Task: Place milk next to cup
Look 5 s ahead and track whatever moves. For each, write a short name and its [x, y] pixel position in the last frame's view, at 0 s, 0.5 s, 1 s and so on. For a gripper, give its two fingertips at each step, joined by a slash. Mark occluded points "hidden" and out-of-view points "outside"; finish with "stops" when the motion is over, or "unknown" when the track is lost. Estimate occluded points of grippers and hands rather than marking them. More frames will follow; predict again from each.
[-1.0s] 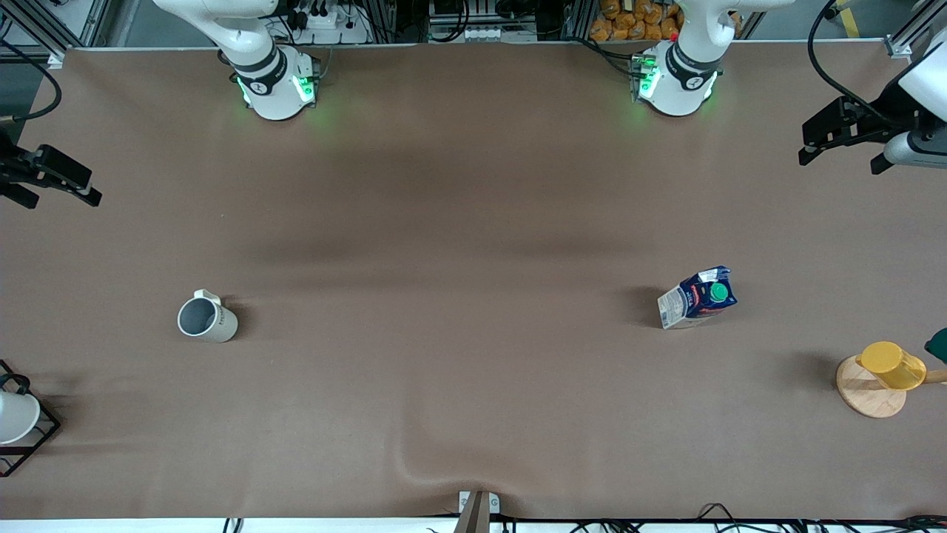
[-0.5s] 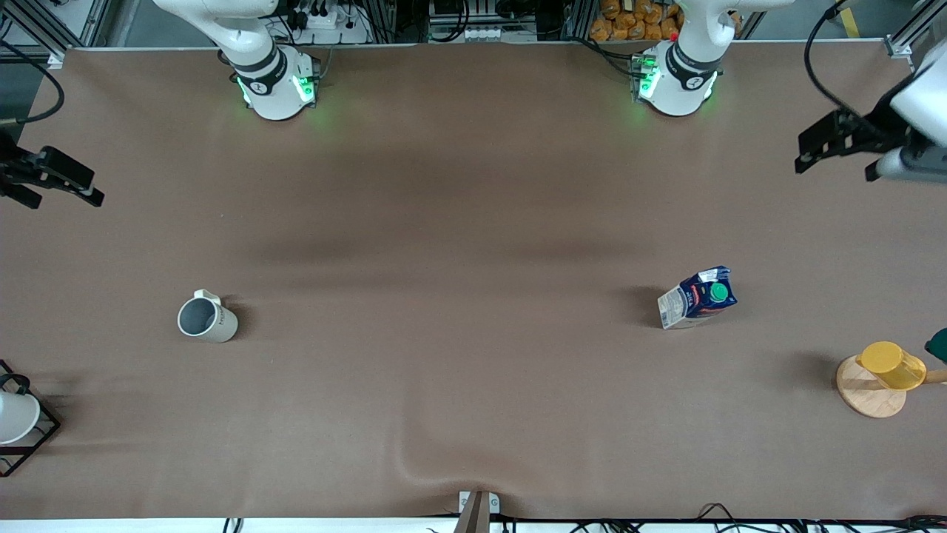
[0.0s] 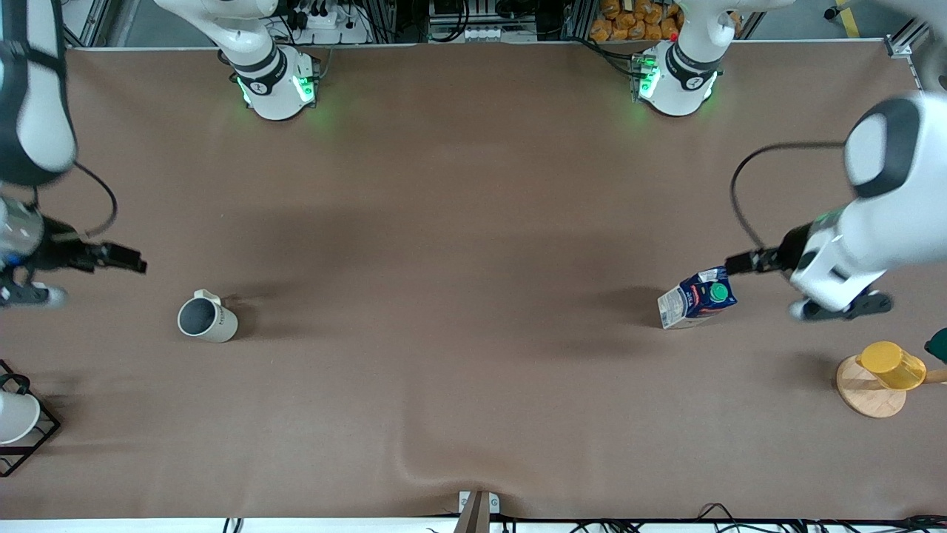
light grey mug: [207, 317] [207, 317] [211, 318] [222, 321] [261, 316] [393, 296] [487, 293] stops
blue and white milk carton: [697, 298] [697, 298] [697, 298] [698, 298] [714, 306] [735, 299] [729, 295] [726, 293] [669, 279] [576, 253] hidden
robot's left gripper: [731, 268]/[780, 263] [707, 294]/[751, 282] [689, 294]/[732, 284] [688, 299]/[716, 292] [716, 304]/[730, 301] [738, 291]/[754, 288] [731, 286]/[747, 284] [728, 285]/[745, 283] [686, 277]/[703, 276] [570, 234]/[586, 233] [496, 214]/[511, 213]
robot's right gripper: [93, 265]/[141, 265] [127, 313]/[169, 311] [171, 324]/[204, 322] [196, 325]/[198, 324] [239, 317]/[241, 317] [373, 289]/[375, 290] [470, 284]/[472, 285] [470, 285]/[483, 292] [400, 288]/[436, 312] [286, 302]/[329, 317] [188, 325]/[233, 329]

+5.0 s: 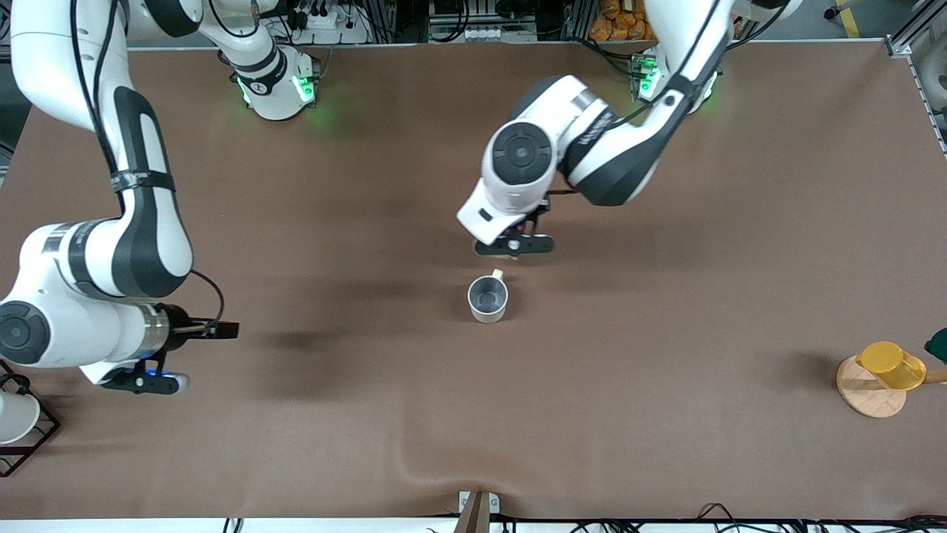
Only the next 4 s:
blue and white milk carton: hidden [496, 216] [494, 229] [494, 237] [494, 243] stops
robot's left gripper: [499, 215]/[514, 214] [484, 200]/[499, 200] [488, 217]/[502, 216] [487, 225]/[501, 224] [488, 233]/[502, 232] [476, 236]/[508, 233] [468, 225]/[514, 222] [595, 261]/[648, 247] [717, 248]/[776, 239]
robot's right gripper: [191, 324]/[236, 328] [145, 324]/[191, 324] [86, 239]/[139, 239] [59, 211]/[113, 214] [54, 217]/[110, 222] stops

